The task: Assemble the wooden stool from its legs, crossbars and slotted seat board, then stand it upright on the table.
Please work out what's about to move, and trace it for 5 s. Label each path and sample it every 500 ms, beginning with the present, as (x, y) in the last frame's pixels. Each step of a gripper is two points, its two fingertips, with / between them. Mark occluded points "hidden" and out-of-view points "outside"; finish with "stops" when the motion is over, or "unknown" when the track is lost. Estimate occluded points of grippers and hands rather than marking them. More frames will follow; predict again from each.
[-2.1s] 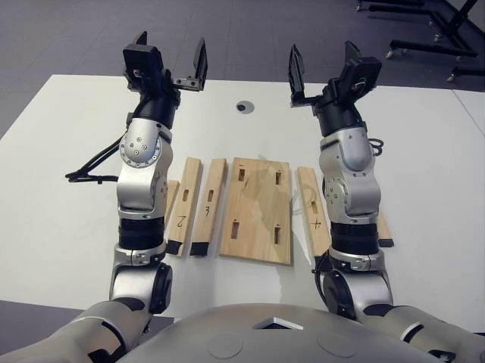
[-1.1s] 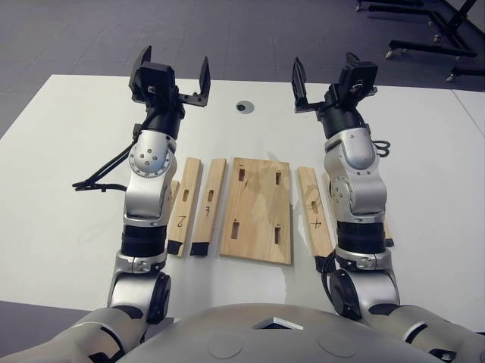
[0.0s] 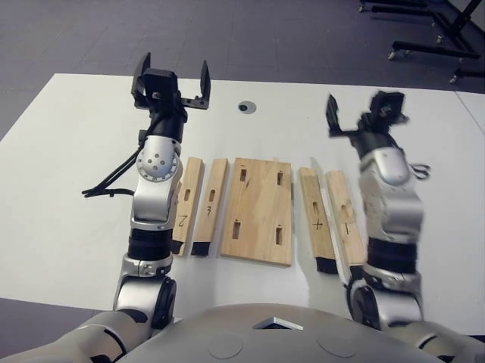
short wooden crossbar: hidden (375, 217) (375, 217) (363, 217) (380, 90) (279, 74) (257, 88) (252, 96) (252, 95) (240, 95) (177, 129)
left gripper: (149, 52)/(205, 61) (117, 67)/(178, 70) (113, 70)/(174, 71) (115, 68)/(177, 70) (131, 67)/(180, 57) (221, 59)/(252, 42) (241, 76)/(263, 65) (244, 76)/(258, 70) (243, 76)/(253, 73) (231, 76)/(239, 73) (166, 116)/(179, 113)
right gripper: (330, 95)/(379, 92) (357, 201)/(400, 195) (358, 227)/(386, 222) (358, 226)/(374, 226) (372, 107)/(390, 107) (281, 101)/(298, 89) (261, 113)/(276, 99) (257, 120)/(271, 106) (256, 120)/(271, 107) (265, 130)/(287, 107) (314, 97)/(351, 73)

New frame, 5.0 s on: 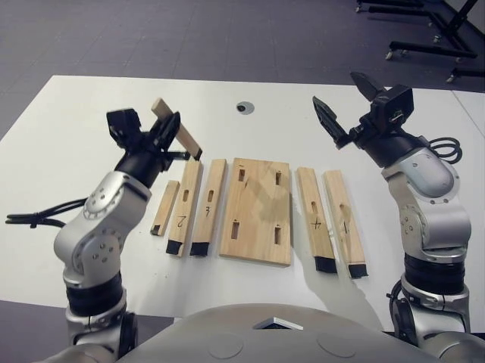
short wooden crossbar: (177, 129) (172, 158) (173, 170) (175, 175) (174, 178) stops
left gripper: (166, 116)/(179, 113) (161, 145)/(173, 143) (162, 157)/(173, 156) (166, 163)/(177, 161) (167, 166)/(177, 164) (158, 134)/(181, 136) (162, 109)/(187, 114) (175, 121)/(197, 125) (162, 119)/(182, 121) (156, 156)/(175, 163) (157, 198)/(175, 211)
right gripper: (314, 97)/(351, 73) (310, 104)/(348, 80) (309, 104)/(347, 80) (310, 101)/(347, 77) (311, 97)/(349, 73) (311, 97)/(350, 74) (307, 98)/(346, 76) (301, 95)/(339, 72) (300, 94)/(338, 74) (313, 106)/(350, 92) (325, 119)/(362, 110)

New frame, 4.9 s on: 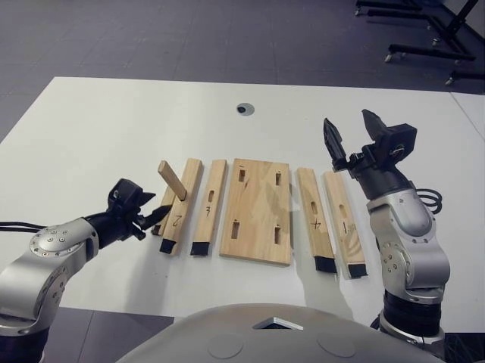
short wooden crossbar: (173, 181) (175, 181) (177, 181) (192, 181) (192, 140) (193, 131) (195, 144) (198, 156) (200, 160) (178, 124) (184, 77)
short wooden crossbar: (165, 207) (165, 207) (164, 207) (164, 206) (159, 205) hidden hidden (156, 203) stops
wooden leg marked 2: (181, 206) (182, 206) (181, 205) (192, 203) (186, 173) (187, 167) (192, 175) (196, 182) (198, 186) (186, 152) (217, 109)
wooden leg marked 3: (209, 206) (209, 206) (209, 206) (221, 213) stops
left gripper: (155, 194)/(172, 206) (162, 214)/(189, 231) (164, 222)/(184, 240) (167, 220)/(180, 233) (171, 185)/(182, 192) (174, 182)/(184, 185) (175, 193)/(188, 196) (174, 199)/(191, 206) (177, 202)/(195, 208) (165, 171)/(184, 177) (187, 145)/(208, 152)
right gripper: (326, 118)/(363, 110) (319, 123)/(356, 111) (321, 119)/(359, 110) (318, 118)/(355, 108) (326, 109)/(362, 101) (328, 100)/(363, 94) (324, 98)/(359, 91) (321, 99)/(355, 93) (318, 99)/(353, 92) (322, 90)/(353, 88) (309, 75)/(329, 77)

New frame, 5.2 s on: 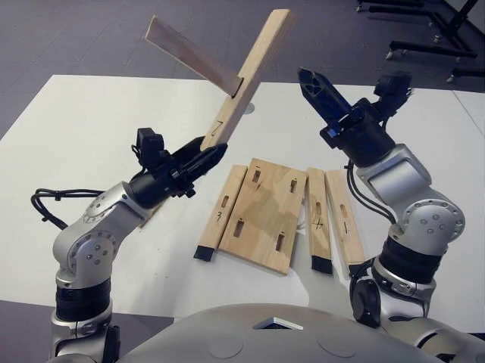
short wooden crossbar: (195, 57) (211, 68) (223, 82) (229, 88) (271, 74) (293, 101) (288, 130) (286, 134) (286, 137) (285, 139) (287, 142)
wooden leg marked 2: (242, 92) (267, 99) (278, 117) (287, 126) (334, 105) (347, 115) (336, 138) (335, 143) (334, 145) (334, 147) (335, 150)
left gripper: (206, 137)/(227, 144) (220, 155)/(238, 162) (226, 168)/(241, 178) (229, 174)/(243, 187) (222, 164)/(231, 178) (222, 165)/(229, 180) (225, 175)/(235, 192) stops
right gripper: (299, 68)/(313, 72) (295, 82)/(293, 95) (291, 83)/(280, 91) (298, 83)/(284, 82) (333, 74)/(328, 67) (330, 107)/(336, 91) (313, 139)/(322, 120) (313, 144)/(320, 124) (313, 146)/(320, 126) (312, 148)/(319, 128) (315, 152)/(320, 132)

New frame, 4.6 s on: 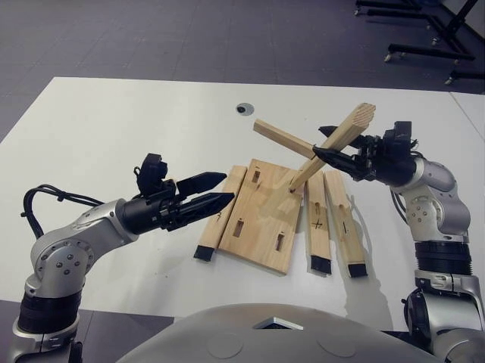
short wooden crossbar: (285, 139) (287, 143) (280, 149) (270, 164) (257, 172) (256, 167) (258, 163) (258, 163) (255, 167) stops
wooden leg marked 2: (333, 147) (336, 151) (328, 154) (318, 168) (305, 170) (302, 166) (302, 164) (302, 164) (300, 169) stops
wooden leg marked 3: (221, 213) (221, 213) (220, 213) (216, 212) (210, 211) (207, 211) stops
slotted wooden seat board: (264, 216) (264, 216) (262, 218) (254, 235) (251, 246) (247, 243) (244, 240) stops
left gripper: (227, 175)/(235, 196) (227, 175)/(234, 195) (227, 175)/(235, 195) (229, 175)/(237, 195) (230, 175)/(239, 195) (231, 176)/(240, 195) (232, 178)/(242, 195) (233, 188)/(243, 206) (233, 196)/(246, 213) (226, 192)/(242, 207) (218, 188)/(238, 201)
right gripper: (312, 149)/(319, 129) (315, 153)/(321, 132) (308, 157)/(312, 137) (301, 170)/(301, 152) (290, 175)/(287, 156) (293, 162)/(290, 143) (308, 146)/(303, 119) (371, 17)/(358, 0) (273, 104)/(279, 70) (296, 150)/(314, 126) (319, 196)/(350, 183)

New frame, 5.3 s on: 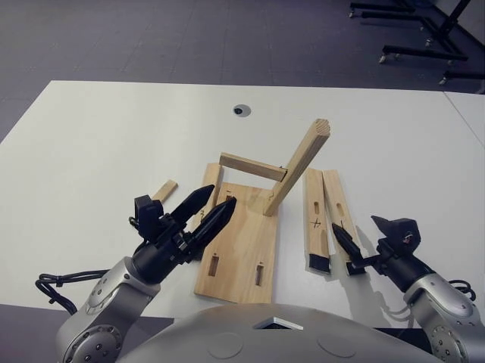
wooden leg marked 1: (343, 222) (354, 194) (365, 165) (400, 29) (332, 37) (239, 84) (239, 92) (240, 95) (236, 101) (225, 100) (197, 128)
left gripper: (214, 185)/(236, 198) (192, 162)/(218, 173) (170, 138)/(200, 148) (196, 65)/(214, 82) (250, 41)/(257, 70) (271, 72)/(275, 100) (272, 79)/(277, 95) (269, 81)/(274, 94) (264, 88)/(268, 103) (250, 77)/(252, 90) (221, 119)/(227, 144)
right gripper: (333, 224)/(371, 216) (343, 202)/(375, 199) (353, 180)/(378, 182) (378, 57)/(387, 46) (327, 89)/(323, 59) (271, 169)/(285, 139) (271, 169)/(285, 141) (267, 171)/(281, 143) (257, 176)/(271, 147) (311, 184)/(301, 131) (365, 138)/(355, 76)

